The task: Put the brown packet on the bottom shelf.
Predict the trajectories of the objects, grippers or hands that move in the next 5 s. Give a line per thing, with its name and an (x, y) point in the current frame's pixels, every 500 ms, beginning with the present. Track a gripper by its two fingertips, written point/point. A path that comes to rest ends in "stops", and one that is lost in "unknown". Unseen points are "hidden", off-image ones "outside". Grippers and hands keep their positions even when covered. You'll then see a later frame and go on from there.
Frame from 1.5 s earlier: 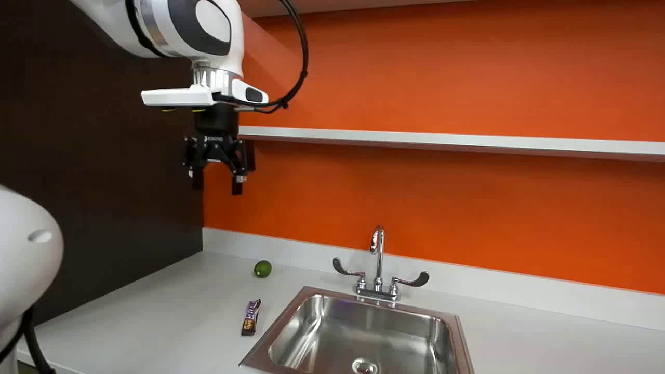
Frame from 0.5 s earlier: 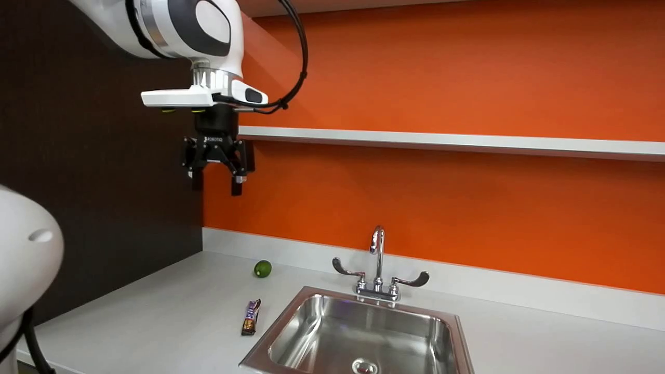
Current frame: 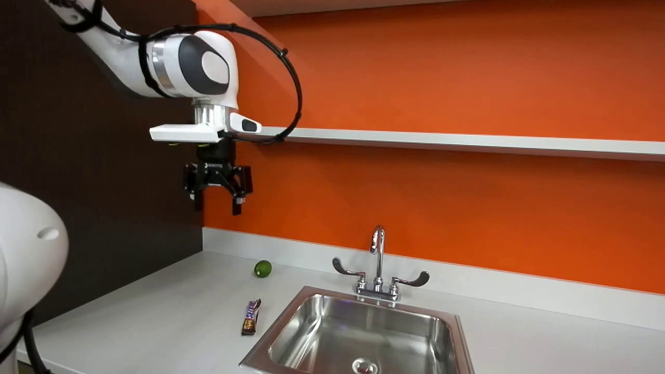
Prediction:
gripper: (238, 215)/(202, 212) (249, 246)/(216, 243) (261, 264)/(228, 260) (267, 282)/(234, 279) (268, 298)/(235, 296) (269, 308)/(237, 305) (272, 311)/(240, 308) (275, 312)/(242, 310) (275, 312)/(243, 311) (275, 314)/(242, 313) (271, 318)/(245, 317)

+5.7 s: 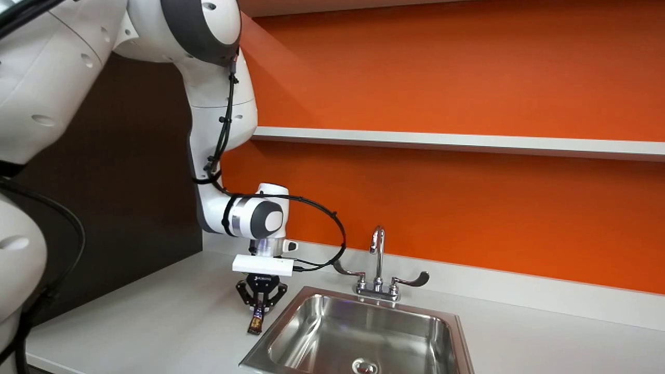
brown candy bar packet: (258, 317) (244, 292) (230, 266) (218, 229) (216, 172) (224, 127) (240, 112) (254, 112) (263, 118) (267, 121) (268, 124)
gripper: (261, 320)/(256, 320) (260, 305)/(255, 305) (243, 282)/(237, 281) (224, 233)/(218, 232) (222, 172)/(217, 172) (231, 130)/(226, 130) (245, 108)/(241, 108) (261, 115)/(257, 115) (270, 120)/(266, 120) (277, 120)/(265, 121) (282, 115)/(259, 117)

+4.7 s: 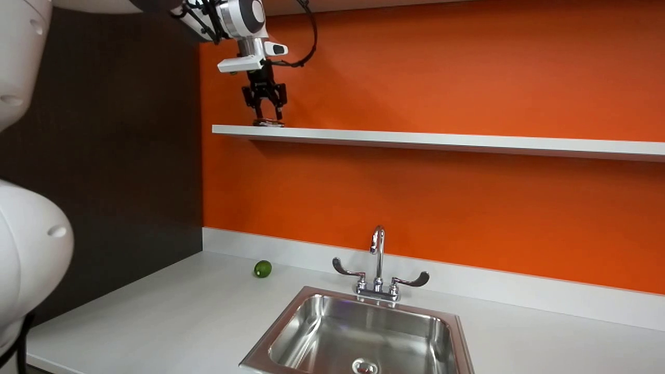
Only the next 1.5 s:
gripper: (281, 119)/(262, 120) (279, 112)/(255, 113) (258, 106)/(232, 107) (240, 135)/(211, 136)

